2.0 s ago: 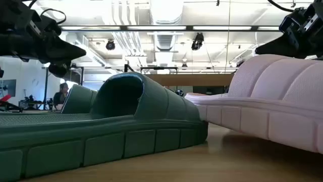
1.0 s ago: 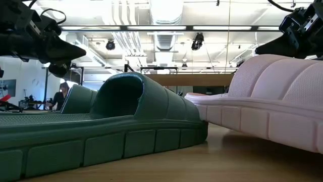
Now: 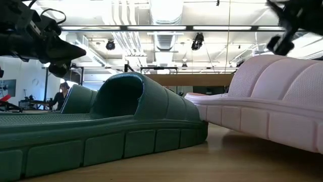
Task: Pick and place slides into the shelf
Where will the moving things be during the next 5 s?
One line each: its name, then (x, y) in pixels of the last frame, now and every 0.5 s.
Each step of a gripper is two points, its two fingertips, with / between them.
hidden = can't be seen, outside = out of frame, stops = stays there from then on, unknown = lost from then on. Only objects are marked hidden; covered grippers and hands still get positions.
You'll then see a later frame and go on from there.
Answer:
black slide sandal: hidden hidden hidden hidden hidden hidden hidden (239, 45) (233, 53) (225, 63) (225, 67)
robot's right gripper: outside outside (237, 27)/(242, 33) (273, 14)/(295, 26) (301, 62)/outside (262, 84)/(282, 90) (239, 53)/(239, 53) (224, 30)/(224, 30) (209, 48)/(209, 48) (208, 62)/(208, 63) (215, 56)/(225, 59)

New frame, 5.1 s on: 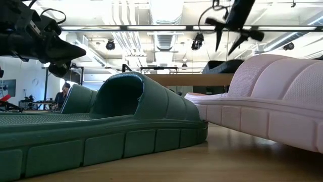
robot's right gripper: (216, 50)/(227, 54) (211, 39)/(216, 42) (193, 64)/(194, 64) (205, 73)/(205, 73) (199, 60)/(199, 60) (211, 74)/(211, 74) (211, 69)/(211, 69) (221, 0)/(221, 2) outside outside outside

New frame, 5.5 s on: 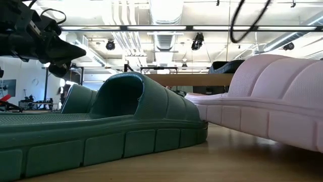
black slide sandal: hidden hidden hidden (256, 13) (210, 21) (198, 45) (194, 59) (191, 67) (183, 66) (180, 68) (180, 68)
robot's right gripper: outside outside (289, 71)/(291, 73) (225, 8)/(225, 9) (183, 21)/(183, 21) (180, 49)/(180, 49) (180, 66)/(180, 66) (176, 70)/(183, 70) (178, 58)/(188, 58) (156, 45)/(162, 47) (151, 66)/(151, 66)

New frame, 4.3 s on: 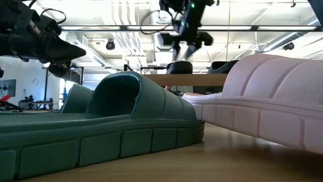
black slide sandal: (180, 68) (180, 68) (180, 68) (185, 69) (193, 69) (201, 69) (201, 69) (202, 69) (210, 68) stops
wooden shelf with black frame: (192, 90) (192, 90) (192, 90) (192, 90) (192, 90) (192, 90) (192, 90) (192, 90) (198, 90) stops
robot's right gripper: (172, 58)/(181, 58) (153, 56)/(153, 56) (153, 75)/(154, 75) (172, 80)/(172, 80) (177, 78)/(177, 78) (186, 72)/(186, 72) (167, 69)/(167, 69) (179, 80)/(179, 80) (187, 80)/(187, 80) (177, 72)/(177, 72) (161, 29)/(161, 29)

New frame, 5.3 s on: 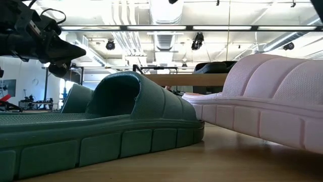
pink slide sandal: (269, 103) (269, 103) (269, 103) (269, 104) (270, 109) (277, 112) (273, 104) (251, 77) (232, 60) (222, 81) (212, 103)
robot's left gripper: (84, 58)/(84, 58) (84, 58)/(84, 58) (85, 54)/(85, 54) (81, 43)/(81, 43) (81, 44)/(81, 44) (81, 49)/(81, 49) (82, 52)/(82, 52) stops
robot's right gripper: (172, 2)/(172, 2) outside outside (291, 38)/(275, 60) (293, 38)/(273, 67) outside/(309, 88) outside outside (198, 57)/(199, 58) (183, 95)/(184, 96) (182, 90)/(191, 94)

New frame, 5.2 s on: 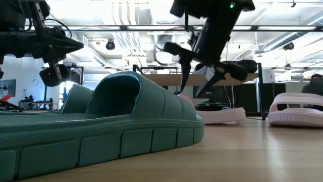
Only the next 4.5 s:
pink slide sandal: (298, 111) (298, 111) (298, 111) (295, 111) (278, 96) (207, 57) (146, 72) (118, 86) (106, 92) (102, 95)
robot's left gripper: (82, 53)/(82, 53) (82, 54)/(82, 54) (82, 56)/(82, 56) (82, 58)/(82, 58) (82, 58)/(82, 58) (82, 58)/(82, 58) (83, 24)/(83, 24) (80, 25)/(80, 25) (80, 26)/(80, 26) (88, 12)/(88, 12)
robot's right gripper: (182, 90)/(195, 95) (254, 74)/(261, 74) (282, 80)/(291, 83) (297, 92)/(303, 99) (285, 89)/(285, 90) (189, 32)/(189, 33) (115, 55)/(115, 55) (102, 72)/(110, 82) (124, 33)/(136, 46) (164, 30)/(172, 35)

